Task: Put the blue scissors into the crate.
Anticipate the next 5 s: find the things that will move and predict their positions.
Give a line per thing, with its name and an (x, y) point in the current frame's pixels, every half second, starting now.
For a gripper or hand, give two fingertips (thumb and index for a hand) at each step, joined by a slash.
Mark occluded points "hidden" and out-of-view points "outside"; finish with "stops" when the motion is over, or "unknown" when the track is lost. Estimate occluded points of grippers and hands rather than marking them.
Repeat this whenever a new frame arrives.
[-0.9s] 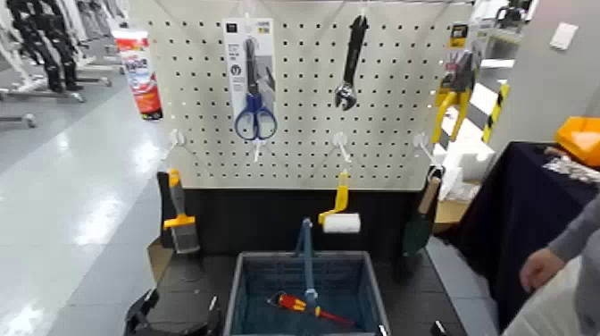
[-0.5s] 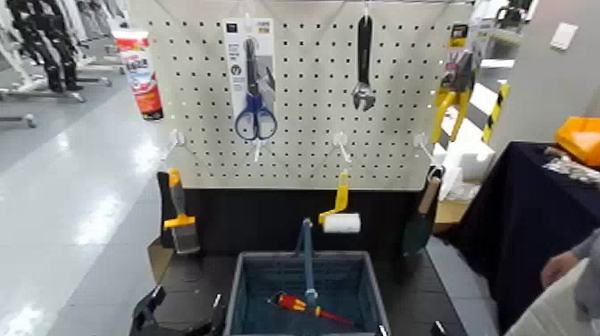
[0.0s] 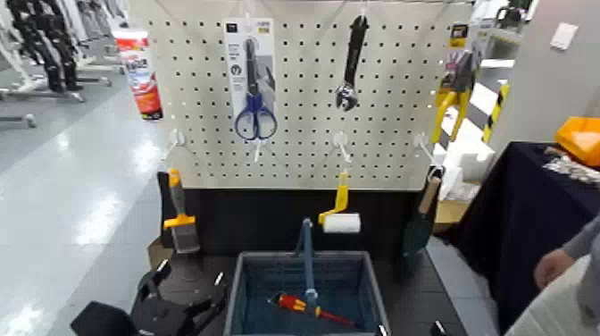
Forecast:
packaged blue scissors: (251, 80) (250, 80) (250, 80) (251, 80) (251, 80) (252, 79) (253, 79) (254, 74) (249, 56) (247, 38) (253, 49)
human hand: (546, 283)/(539, 286) (535, 288)/(529, 292) (532, 291)/(525, 295) stops
robot's left gripper: (169, 268)/(223, 280) (180, 229)/(227, 247) (186, 185)/(227, 205) (197, 152)/(236, 173) (208, 112)/(244, 138) (221, 79)/(252, 108) (242, 77)/(263, 98) (254, 83)/(255, 84) (250, 78)/(251, 79) (246, 38)/(248, 39) (253, 44)/(254, 45)
robot's right gripper: (379, 334)/(435, 329) (379, 334)/(434, 328) (377, 330)/(432, 324) (375, 328)/(430, 321) (372, 325)/(426, 318) (367, 322)/(420, 314) (366, 321)/(419, 312) stops

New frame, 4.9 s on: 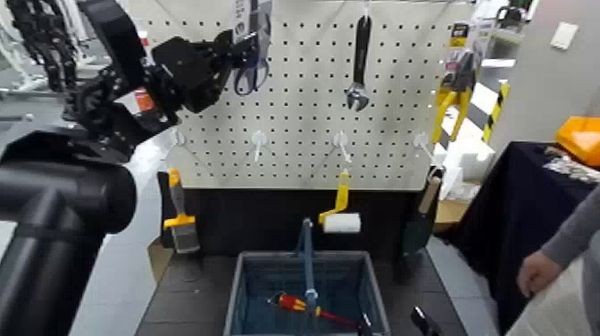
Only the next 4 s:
packaged blue scissors: (251, 36) (261, 105) (266, 184) (273, 240) (278, 260) (297, 290) (317, 314) (321, 319) (321, 319)
human hand: (531, 291)/(523, 296) (531, 291)/(524, 296) (532, 291)/(525, 296) (532, 291)/(525, 296) (532, 291)/(525, 296) (532, 291)/(525, 296) (532, 290)/(525, 295) (526, 286)/(517, 290) (466, 203)/(455, 198)
robot's left gripper: (251, 38)/(253, 40) (264, 102)/(266, 103) (267, 195)/(268, 196) (275, 250)/(276, 251) (276, 260)/(279, 262) (263, 256)/(286, 271) (249, 252)/(283, 277) (221, 259)/(265, 281) (180, 295)/(237, 306)
robot's right gripper: (363, 324)/(415, 314) (363, 325)/(415, 316) (364, 328)/(416, 319) (365, 329)/(416, 320) (364, 329)/(415, 320) (364, 329)/(415, 320) (364, 330)/(416, 321) (367, 330)/(418, 321) (373, 332)/(425, 323)

